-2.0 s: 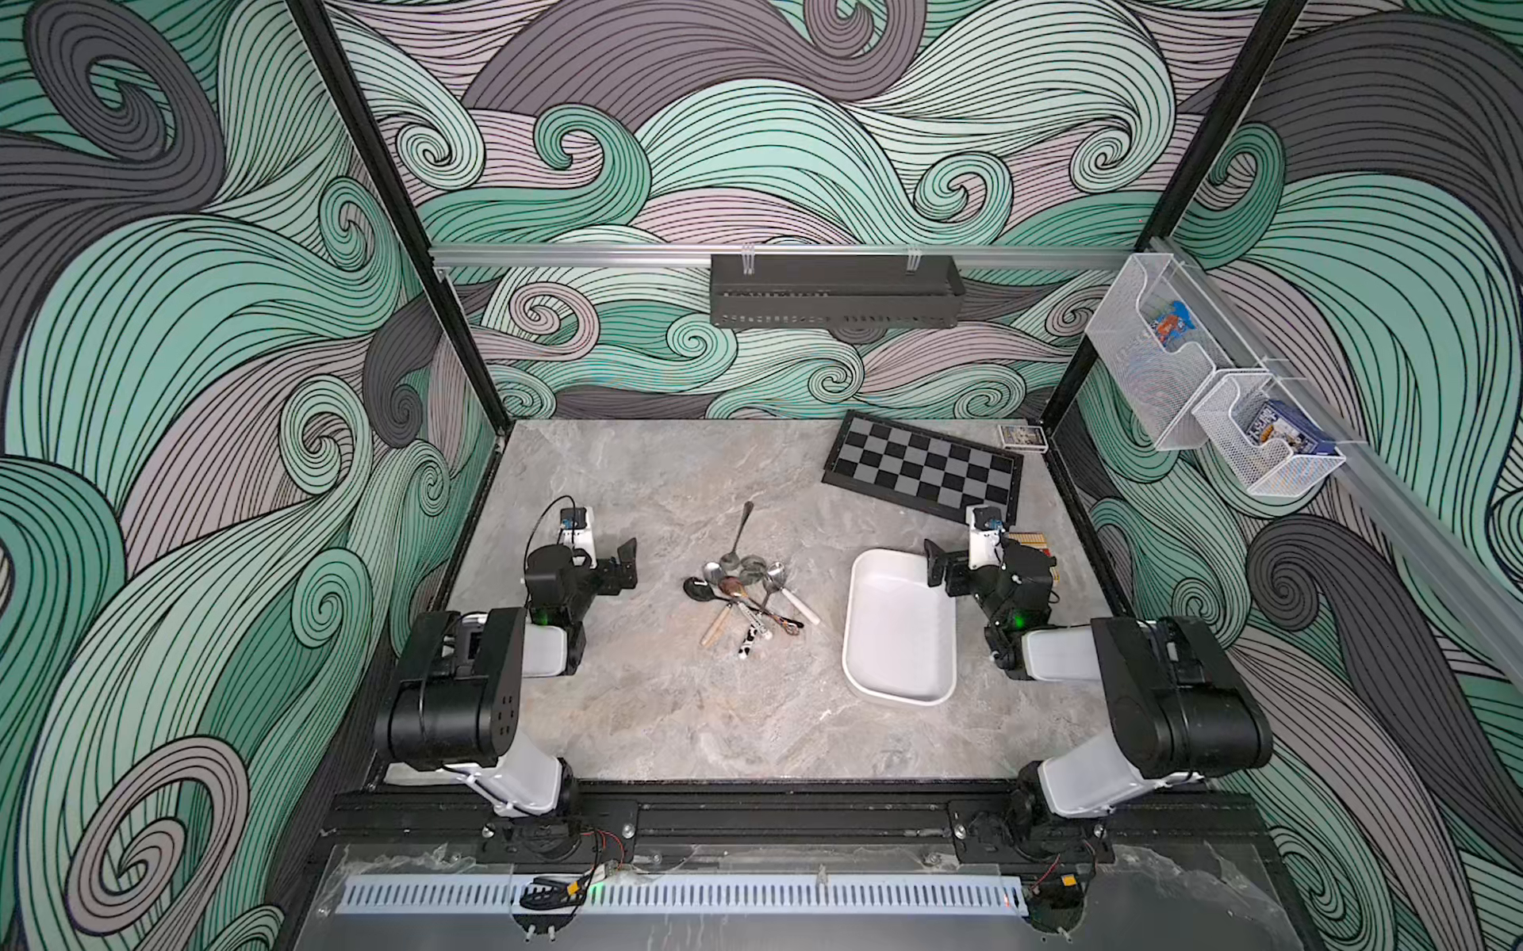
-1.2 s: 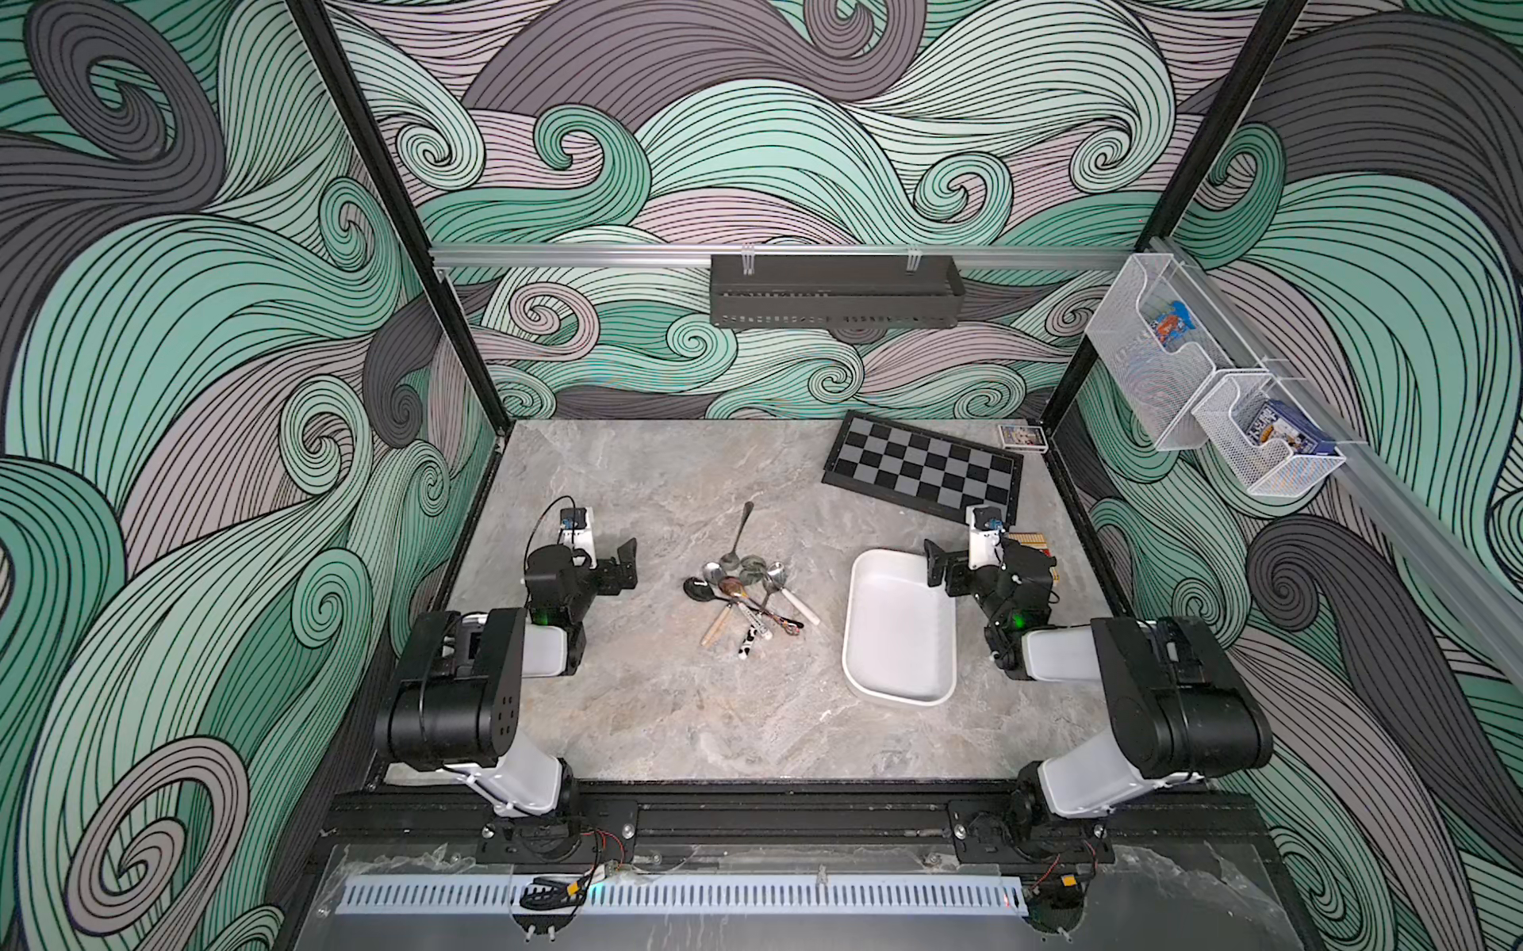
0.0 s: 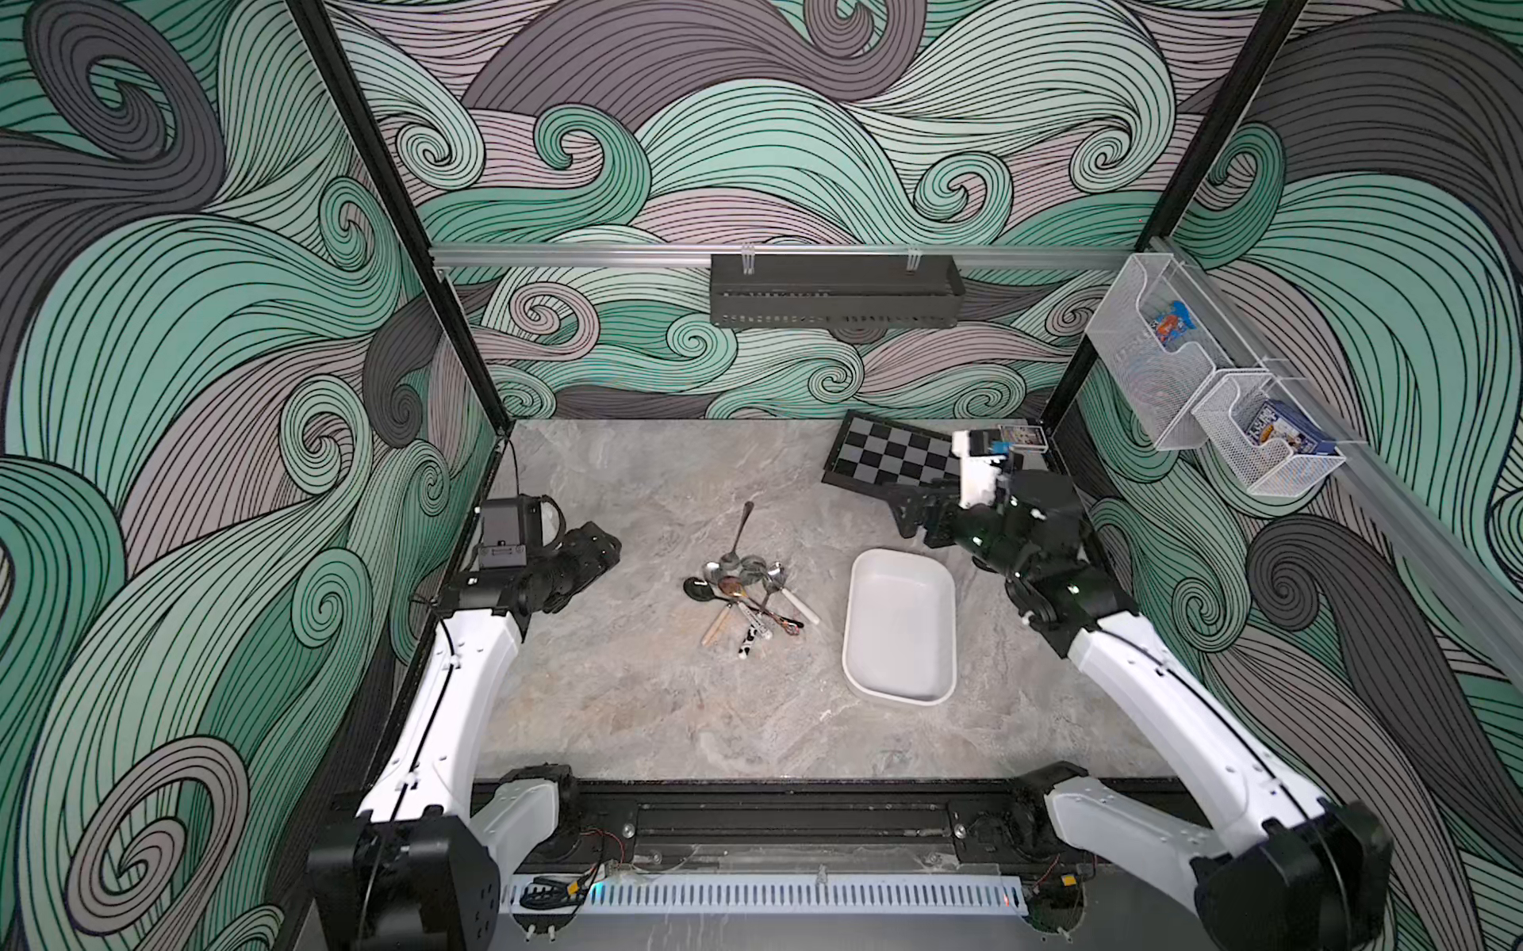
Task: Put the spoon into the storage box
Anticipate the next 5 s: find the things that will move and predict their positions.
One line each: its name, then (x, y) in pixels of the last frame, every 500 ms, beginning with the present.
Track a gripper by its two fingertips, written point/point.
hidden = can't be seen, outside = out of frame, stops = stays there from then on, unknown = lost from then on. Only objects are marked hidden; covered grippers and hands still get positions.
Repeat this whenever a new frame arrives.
white storage box: (899, 628) (899, 628) (899, 628) (899, 628) (899, 628) (899, 628) (899, 628) (893, 621) (884, 612) stops
white-handled spoon: (783, 592) (783, 592) (783, 592) (782, 592) (773, 594) (788, 564) (873, 557) (883, 593) (863, 608) (870, 605) (893, 608)
left gripper: (595, 525)/(619, 554) (616, 552)/(638, 578) stops
right gripper: (892, 497)/(902, 535) (795, 578)/(814, 599) (781, 597)/(802, 609) (783, 602)/(801, 599) (776, 604)/(785, 602) (794, 581)/(803, 578) (877, 584)/(887, 581) (884, 611)/(893, 609) (861, 622)/(870, 620) (869, 617)/(879, 615) (886, 614)/(903, 611)

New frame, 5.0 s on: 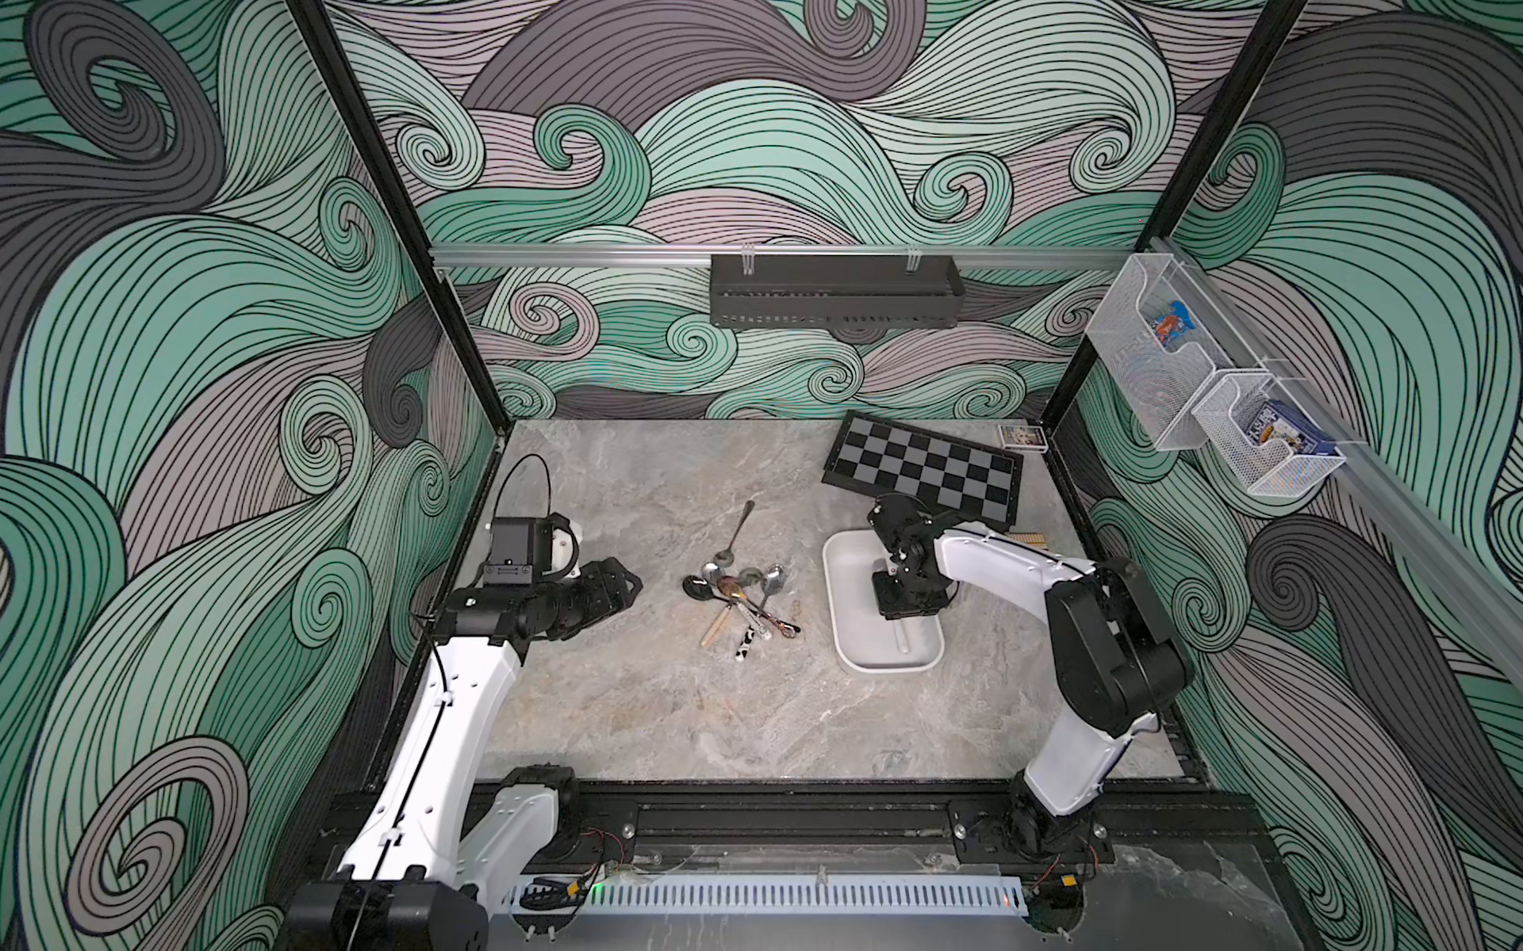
plain steel spoon: (735, 537) (735, 537) (735, 537) (735, 537) (734, 537) (740, 523) (751, 499) (838, 561) (871, 595) (876, 604) (878, 609)
left gripper: (619, 561)/(640, 587) (684, 554)/(705, 574) (715, 543)/(752, 545) (721, 531)/(752, 536) (726, 534)/(743, 537) (737, 523)/(746, 524) (747, 503)/(756, 503) (831, 569)/(841, 571) (864, 603)/(874, 605) (867, 609)/(881, 610) (865, 609)/(887, 609)
right gripper: (888, 613)/(904, 611) (890, 588)/(901, 608) (897, 592)/(902, 621) (890, 595)/(898, 626) (886, 597)/(896, 628) (897, 593)/(905, 624) (917, 588)/(922, 619) (944, 572)/(950, 599) stops

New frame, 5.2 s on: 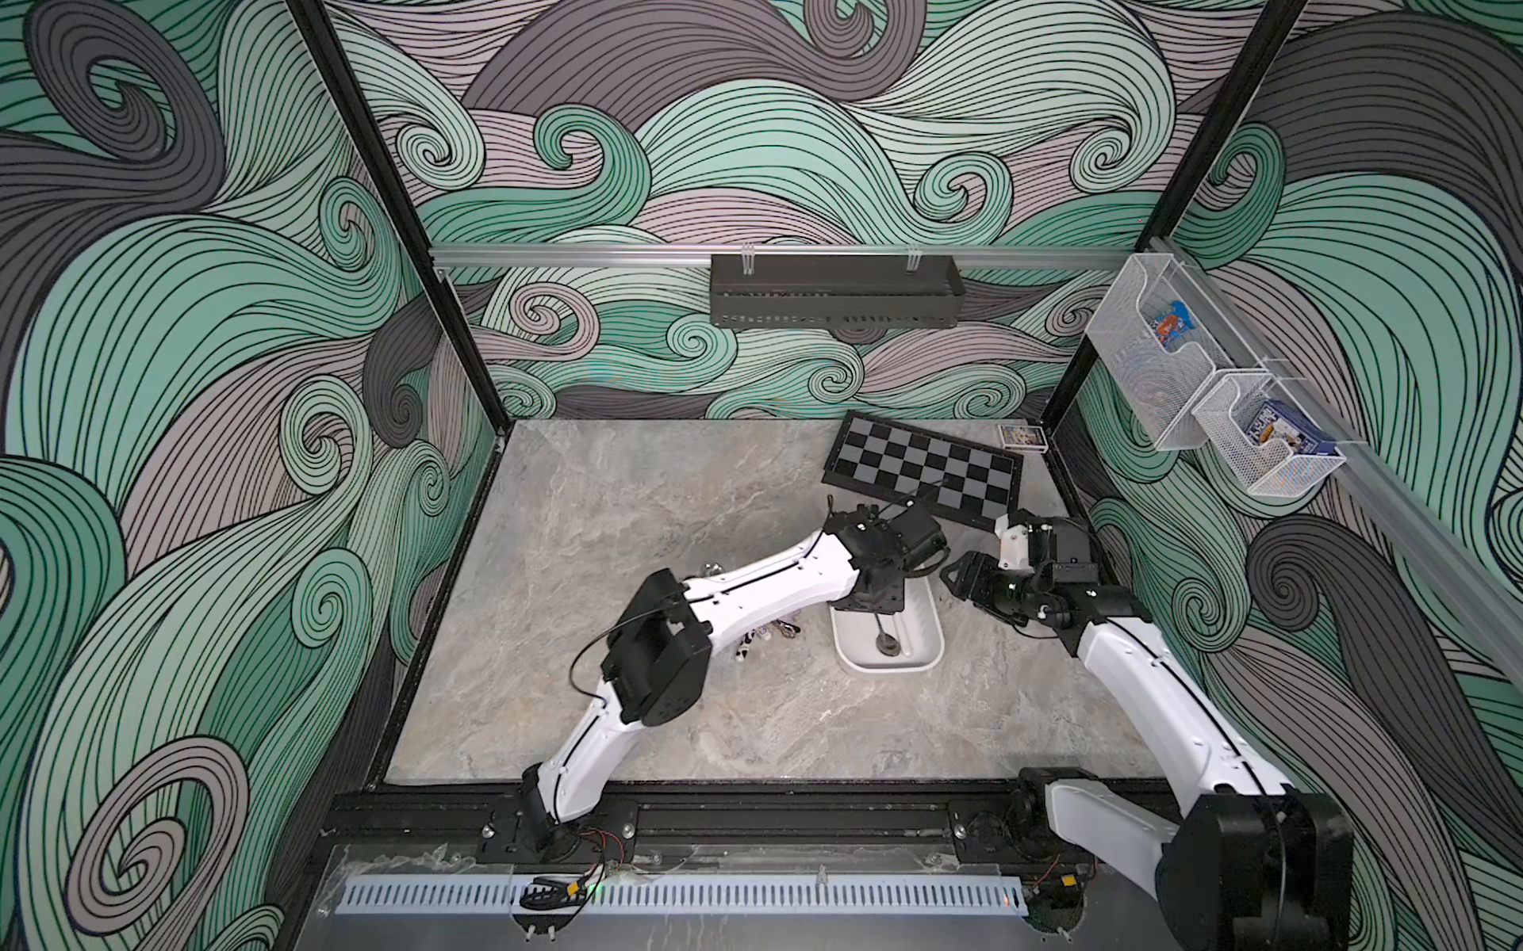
shiny round-bowled spoon: (752, 604) (752, 604) (752, 604) (752, 604) (752, 604) (752, 604) (735, 589) (731, 585) (828, 575) (876, 588) (873, 598)
left gripper: (864, 609)/(890, 609) (676, 592)/(695, 585) (602, 659)/(621, 649) (593, 668)/(612, 659) (593, 668)/(612, 659) (593, 668)/(612, 659) (593, 668)/(612, 659) (593, 668)/(612, 659) (596, 666)/(615, 657) (597, 666)/(616, 656) (617, 660)/(638, 653)
right gripper: (942, 571)/(954, 597) (823, 592)/(840, 616) (745, 621)/(766, 628) (733, 618)/(754, 621) (735, 621)/(757, 618) (737, 619)/(751, 614) (734, 603)/(746, 598) (737, 599)/(749, 594) (833, 593)/(843, 588) (880, 607)/(890, 602) (878, 610)/(889, 613)

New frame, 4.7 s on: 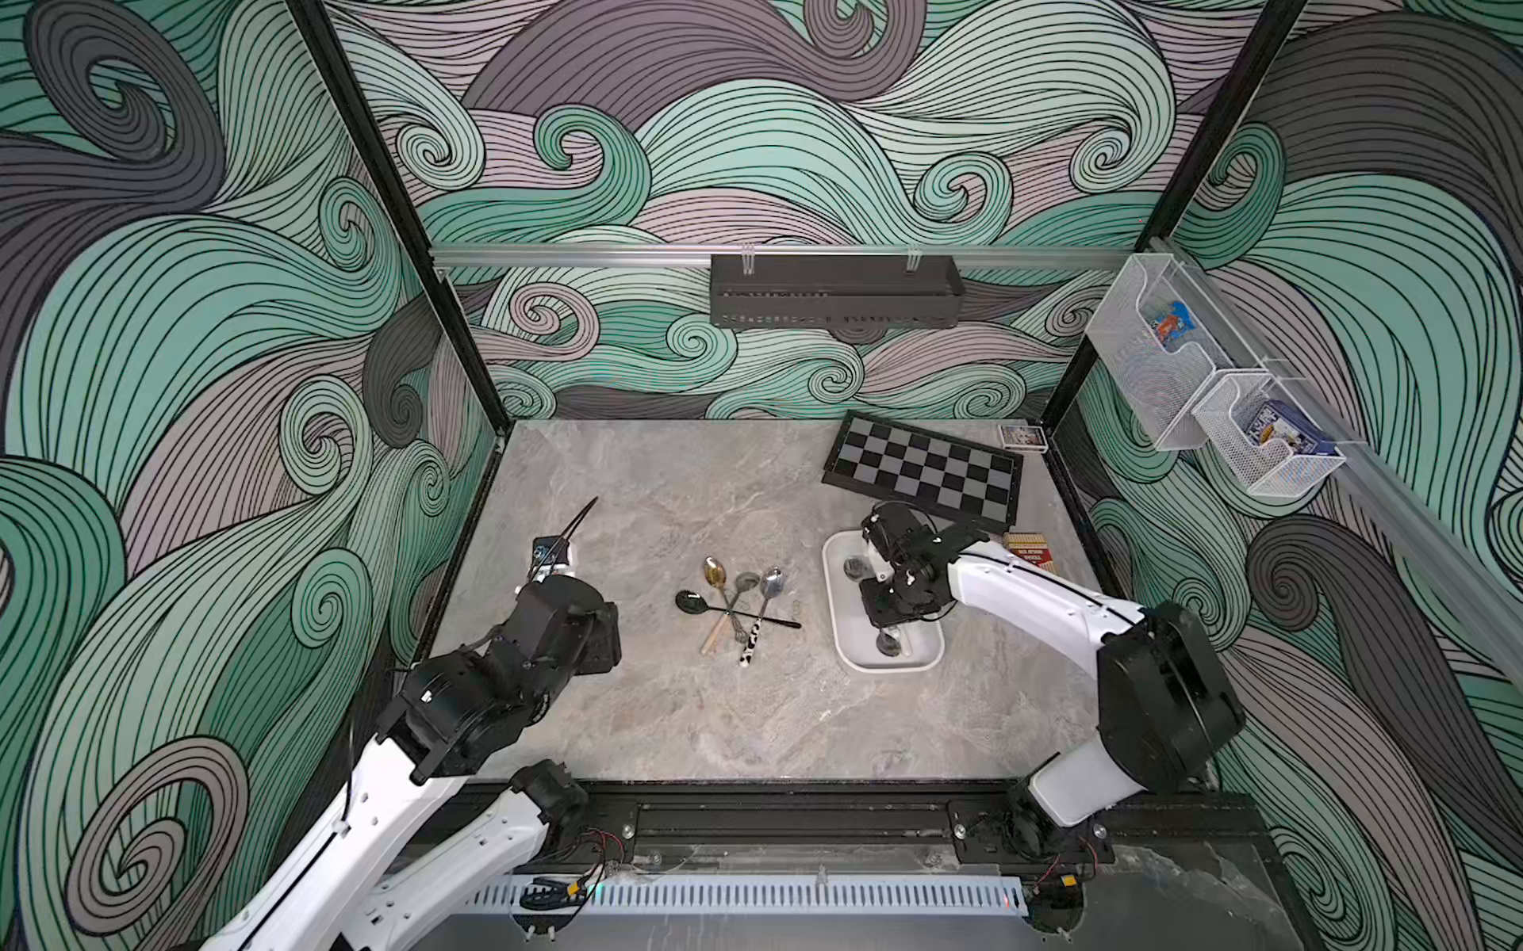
spoon with black-and-white handle: (759, 616) (759, 616) (759, 616) (759, 616) (759, 616) (760, 616) (763, 618) (816, 602) (878, 599) stops
left gripper: (597, 666)/(616, 656) (629, 656)/(652, 650) (662, 647)/(688, 644) (750, 621)/(783, 630) (746, 628)/(773, 637) (751, 630)/(763, 634) (756, 630)/(768, 633) (809, 618)/(821, 618) (871, 611)/(883, 611) (866, 618)/(878, 621) (859, 620)/(883, 622)
right gripper: (880, 618)/(890, 613) (876, 605)/(888, 612) (871, 592)/(885, 611) (890, 597)/(899, 621) (890, 597)/(899, 621) (888, 599)/(898, 623) (890, 599)/(899, 623) (942, 575)/(945, 602) stops

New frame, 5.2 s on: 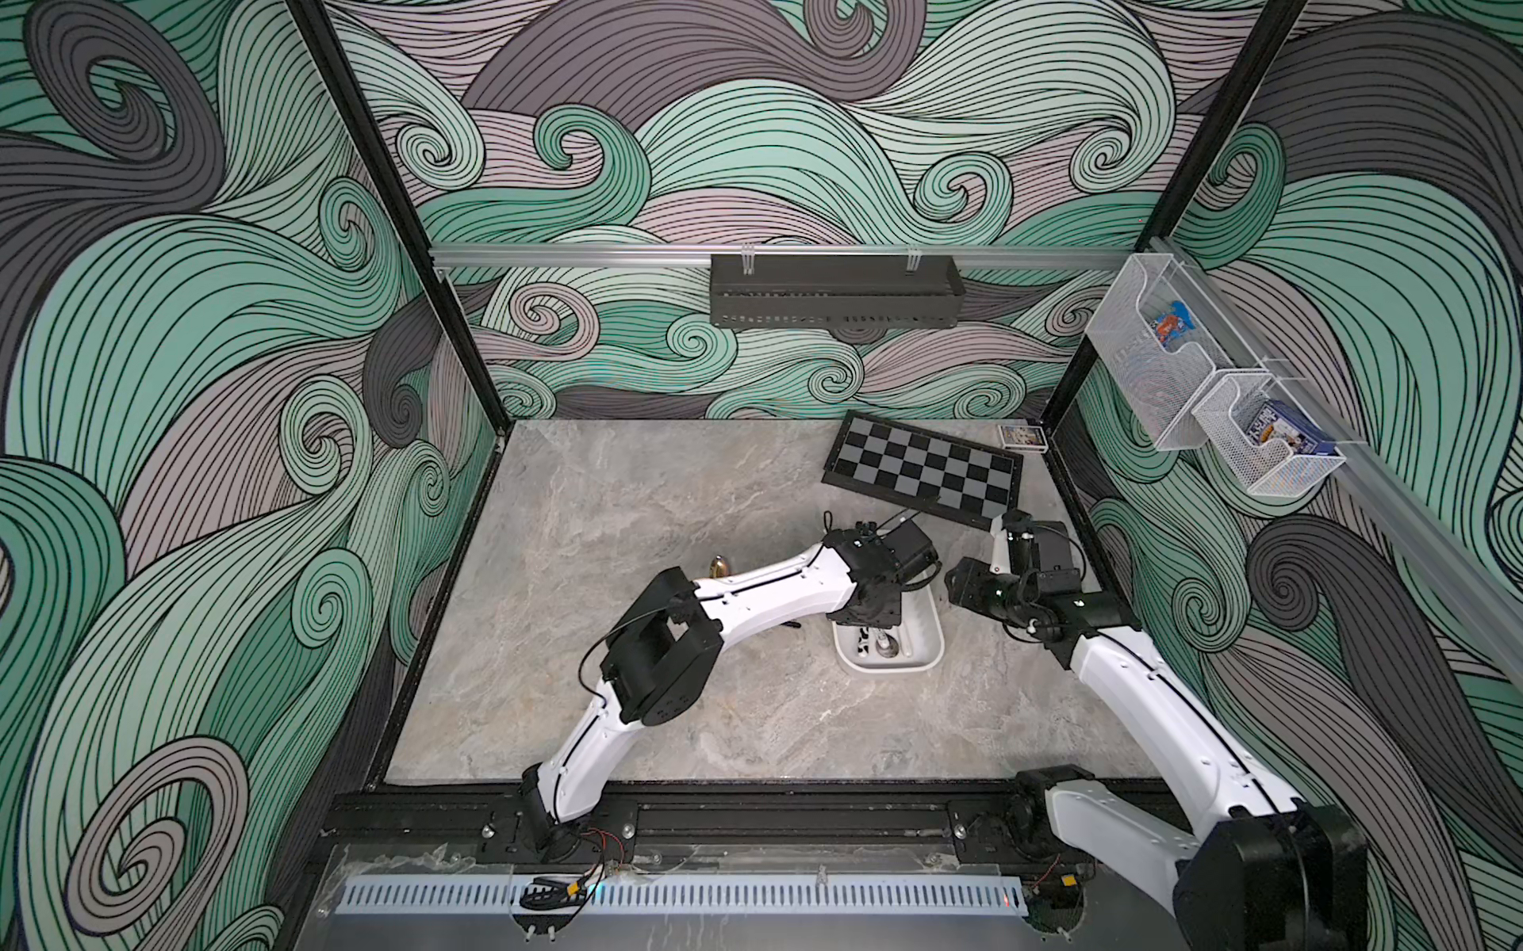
gold-bowled spoon: (723, 602) (723, 602) (723, 602) (723, 602) (724, 601) (725, 597) (754, 575) (847, 552) (876, 588) (875, 600) (873, 604)
left gripper: (857, 621)/(885, 623) (725, 624)/(752, 620) (604, 647)/(629, 637) (600, 661)/(621, 651) (600, 661)/(621, 651) (600, 661)/(621, 651) (600, 662)/(621, 652) (600, 663)/(621, 654) (603, 663)/(624, 654) (623, 660)/(646, 652) (691, 633)/(721, 634)
right gripper: (947, 575)/(952, 602) (838, 584)/(853, 604) (737, 593)/(758, 604) (708, 596)/(731, 599) (713, 600)/(732, 598) (720, 599)/(730, 594) (751, 580)/(760, 576) (845, 561)/(856, 556) (870, 588)/(882, 585) (870, 588)/(886, 592) (886, 593)/(900, 613)

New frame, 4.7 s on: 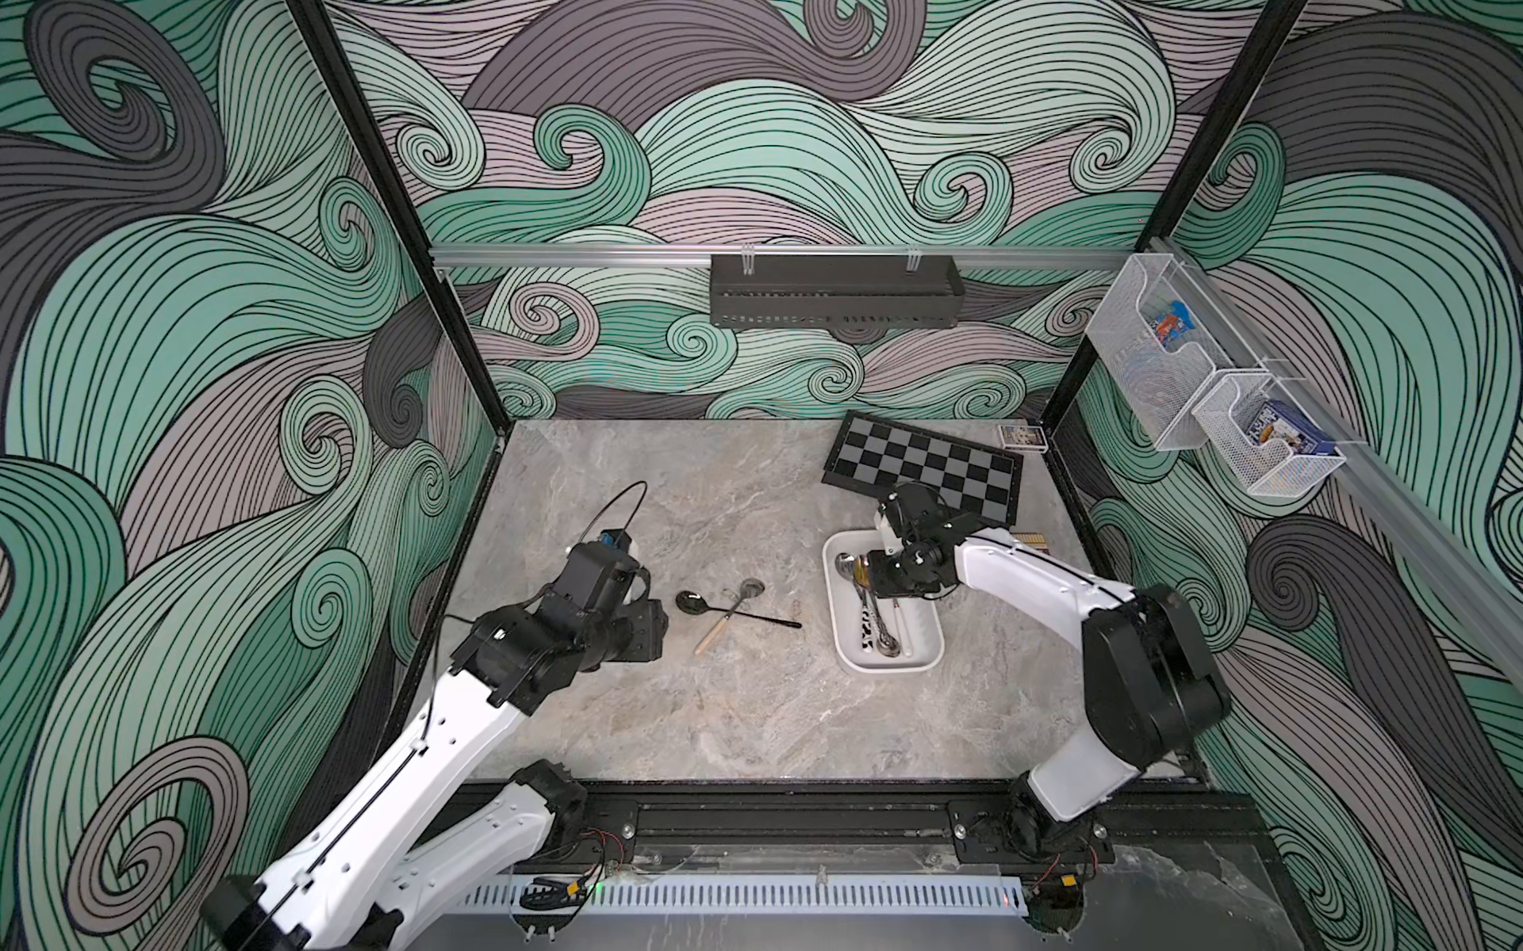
wooden-handled spoon: (726, 616) (726, 616) (726, 615) (728, 611) (726, 611) (786, 606) (866, 594) stops
left gripper: (635, 659)/(659, 651) (728, 616)/(761, 623) (723, 612)/(753, 618) (728, 602)/(740, 604) (722, 598)/(734, 600) (781, 590)/(792, 591) (859, 582)/(869, 582) (856, 589)/(869, 589) (810, 591)/(835, 587) (661, 614)/(683, 604) (624, 654)/(646, 641)
right gripper: (869, 585)/(888, 594) (897, 599)/(909, 625) (896, 602)/(908, 628) (892, 604)/(904, 630) (894, 602)/(906, 628) (923, 595)/(930, 624) (940, 592)/(945, 623) (937, 594)/(944, 625) (921, 592)/(929, 622) (844, 588)/(859, 612) (756, 613)/(776, 626)

